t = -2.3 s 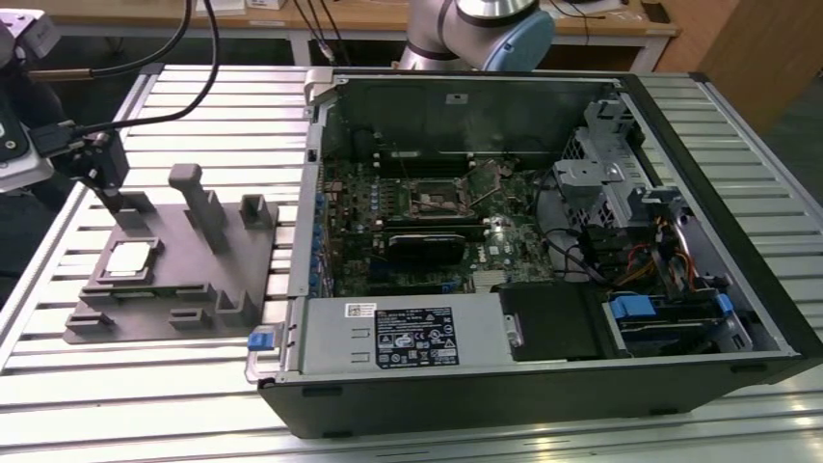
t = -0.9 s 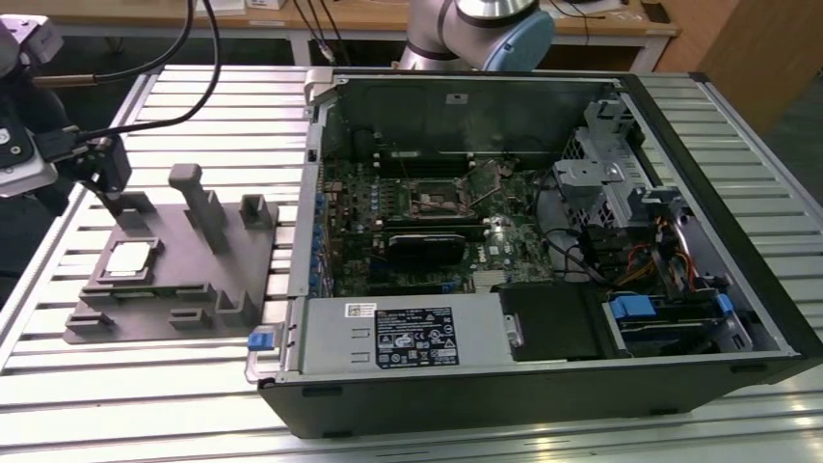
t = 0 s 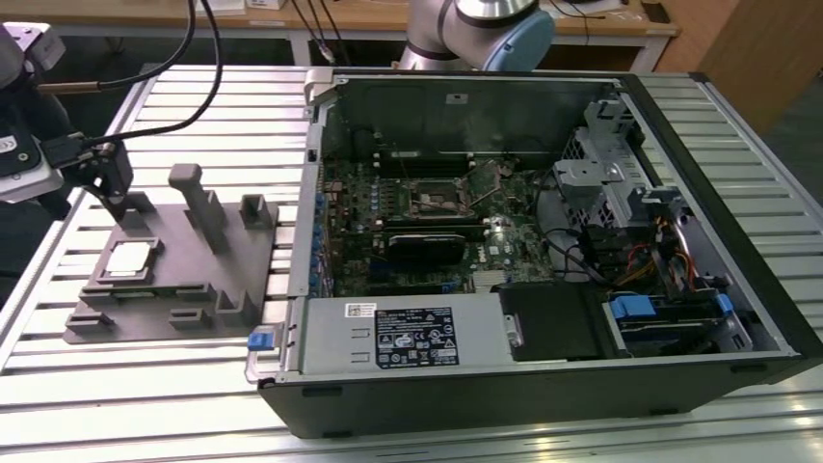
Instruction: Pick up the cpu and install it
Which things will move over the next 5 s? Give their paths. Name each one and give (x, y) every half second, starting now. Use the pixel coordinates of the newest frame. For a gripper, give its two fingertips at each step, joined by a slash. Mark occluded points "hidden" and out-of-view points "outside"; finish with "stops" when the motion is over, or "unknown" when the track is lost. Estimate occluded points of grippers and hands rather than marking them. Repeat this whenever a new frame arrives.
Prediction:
gripper: (127, 223)/(76, 223) (128, 224)/(77, 224) (129, 227)/(79, 227) (132, 230)/(82, 230) (133, 231)/(83, 232) (133, 232)/(84, 232) (134, 233)/(84, 233) (134, 233)/(85, 233) (135, 234)/(86, 234) (137, 236)/(88, 237) (139, 240)/(91, 240)

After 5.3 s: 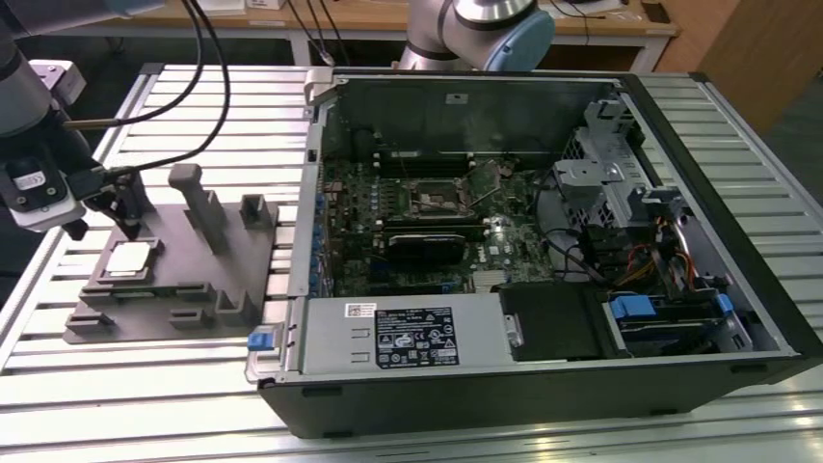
gripper: (140, 241)/(92, 242) (142, 244)/(95, 244) (144, 246)/(97, 247) (146, 248)/(98, 249) (151, 252)/(99, 252) (153, 255)/(102, 256) (156, 258)/(105, 259) (157, 260)/(107, 261) stops

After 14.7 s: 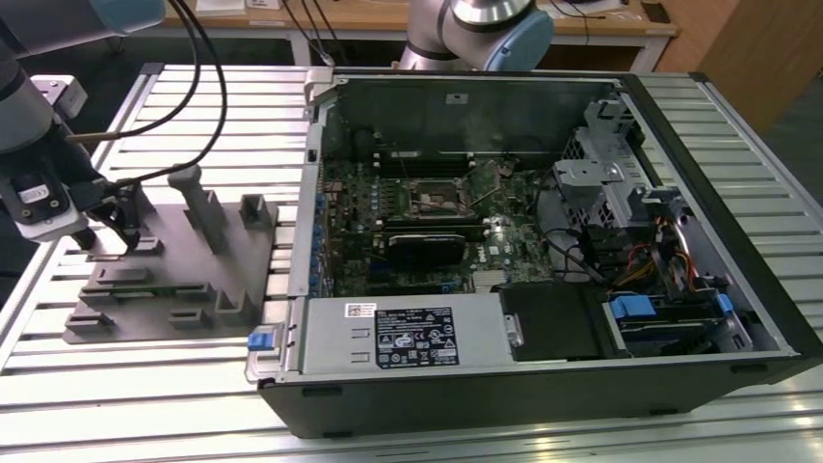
gripper: (139, 249)/(101, 250) (138, 249)/(101, 250) (138, 248)/(100, 249) (137, 247)/(99, 248) (137, 247)/(99, 248) (136, 246)/(98, 247) (135, 245)/(97, 245) (133, 242)/(95, 243) (132, 240)/(93, 241) stops

